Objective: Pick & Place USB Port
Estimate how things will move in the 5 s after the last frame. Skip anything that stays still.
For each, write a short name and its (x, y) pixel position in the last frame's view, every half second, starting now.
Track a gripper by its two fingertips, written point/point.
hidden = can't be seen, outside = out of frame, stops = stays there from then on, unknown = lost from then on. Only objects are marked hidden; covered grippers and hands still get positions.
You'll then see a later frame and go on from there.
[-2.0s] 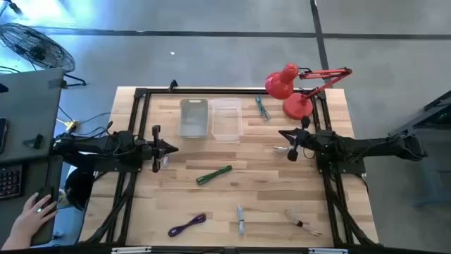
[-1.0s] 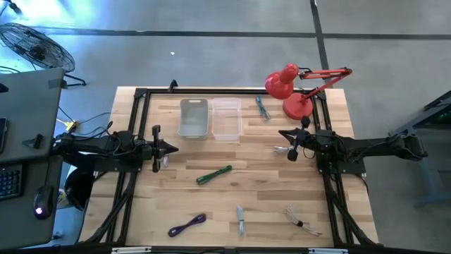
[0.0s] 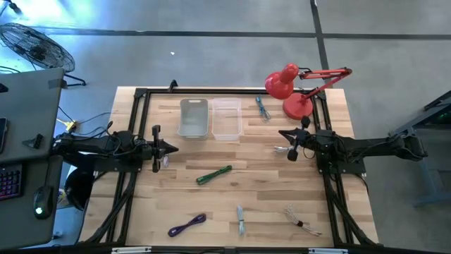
robot's left gripper: (178, 150)/(178, 150) (178, 150)/(178, 150) (178, 150)/(178, 150) (178, 150)/(178, 150) (178, 150)/(178, 150) (178, 150)/(178, 150) (178, 150)/(178, 150) (178, 149)/(178, 149) (178, 149)/(178, 149) (177, 142)/(177, 142) (175, 141)/(175, 141)
robot's right gripper: (278, 132)/(278, 132) (278, 132)/(278, 132) (278, 132)/(278, 132) (277, 136)/(277, 136) (276, 137)/(276, 137) (282, 124)/(282, 124) (287, 109)/(287, 109) (292, 123)/(292, 123) (290, 137)/(290, 135) (286, 142)/(287, 137) (284, 150)/(285, 145)

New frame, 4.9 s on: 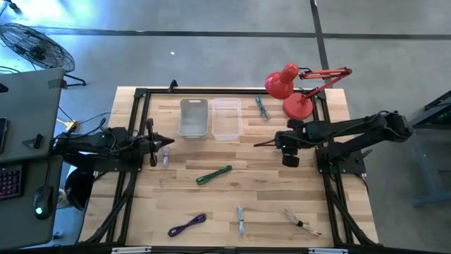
white bundled USB cable: (286, 149) hidden hidden hidden hidden (246, 147) (243, 150) (240, 153) (236, 154) (231, 154) (227, 154)
robot's left gripper: (174, 141)/(174, 141) (175, 140)/(175, 143) (175, 137)/(176, 144) (175, 137)/(176, 144) (175, 134)/(176, 142) (179, 138)/(180, 146) (195, 141)/(195, 150) (208, 139)/(207, 148) (218, 143)/(217, 151) (222, 148)/(221, 157) (222, 150)/(221, 159)
robot's right gripper: (284, 147)/(285, 142) (283, 151)/(284, 146) (283, 152)/(284, 147) (278, 149)/(278, 146) (264, 141)/(264, 140) (245, 145)/(245, 144) (243, 151)/(243, 151) (239, 157)/(239, 157) (235, 156)/(235, 155) (226, 158)/(225, 157) (225, 156)/(225, 156)

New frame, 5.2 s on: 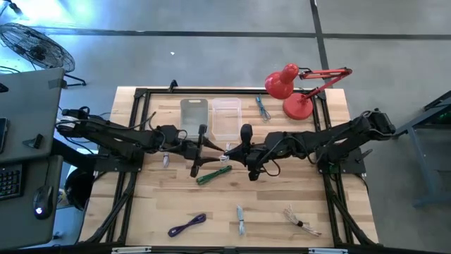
white bundled USB cable: (225, 154) (225, 156) (225, 157) (223, 151) (221, 145) (197, 126) hidden hidden (192, 123) stops
robot's left gripper: (224, 152)/(222, 160) (227, 153)/(226, 161) (229, 148)/(228, 156) (232, 151)/(232, 152) (225, 139)/(225, 140) (192, 115)/(192, 116) (188, 112)/(189, 113) (194, 116)/(194, 118) (190, 113)/(191, 116) (192, 105)/(193, 109) (174, 95)/(176, 99)
robot's right gripper: (225, 157)/(224, 156) (225, 159)/(225, 158) (223, 162)/(223, 161) (222, 158)/(222, 158) (226, 146)/(226, 140) (238, 131)/(241, 125) (237, 131)/(240, 125) (238, 133)/(241, 126) (237, 132)/(240, 125) (263, 107)/(268, 102) (275, 116)/(280, 109)

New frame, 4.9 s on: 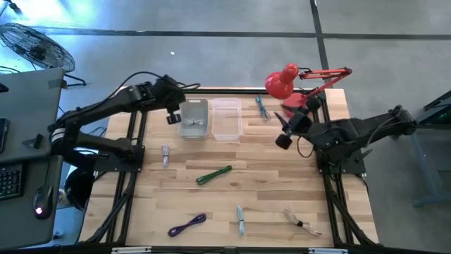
robot's left gripper: (179, 97)/(180, 101) (168, 96)/(169, 100) (166, 97)/(168, 101) (166, 97)/(167, 101) (165, 99)/(166, 103) stops
robot's right gripper: (274, 113)/(279, 106) (272, 123)/(277, 118) (271, 123)/(275, 119) (266, 120)/(271, 116) (260, 119)/(264, 115) (260, 114)/(266, 110) (259, 111)/(267, 106) (261, 112)/(269, 107) (260, 114)/(267, 109) (261, 112)/(269, 107) (265, 111)/(265, 111)

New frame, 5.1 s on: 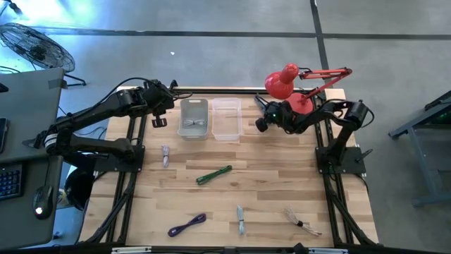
teal bundled USB cable: (262, 108) (256, 109) (251, 109) (244, 110) (230, 114) (227, 116) (226, 119) (224, 118) (224, 120) (225, 122) (225, 124)
robot's left gripper: (164, 99)/(164, 103) (164, 99)/(165, 103) (168, 105)/(169, 109) (170, 105)/(171, 109) (170, 106)/(171, 110) (168, 107)/(169, 111) (168, 108)/(169, 112) (168, 108)/(169, 112) (167, 111)/(168, 115) (166, 109)/(166, 114) (174, 127)/(174, 131)
robot's right gripper: (265, 111)/(265, 111) (259, 114)/(260, 113) (258, 119)/(259, 118) (251, 118)/(252, 118) (237, 122)/(237, 122) (235, 121)/(235, 120) (232, 124)/(232, 123) (229, 122)/(230, 121) (227, 123)/(230, 119) (220, 131)/(221, 125) (240, 141)/(241, 134)

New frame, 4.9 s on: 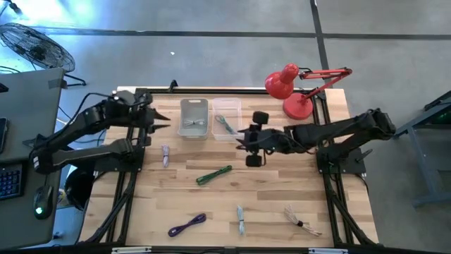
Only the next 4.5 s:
robot's left gripper: (171, 121)/(171, 125) (183, 130)/(182, 135) (191, 143)/(189, 148) (200, 141)/(199, 146) (202, 130)/(202, 134) (201, 125)/(201, 130) (201, 128)/(201, 132) (199, 123)/(200, 134) (198, 137)/(194, 152) (199, 154)/(195, 169)
robot's right gripper: (237, 139)/(238, 133) (244, 145)/(245, 139) (247, 155)/(249, 148) (251, 161)/(253, 154) stops

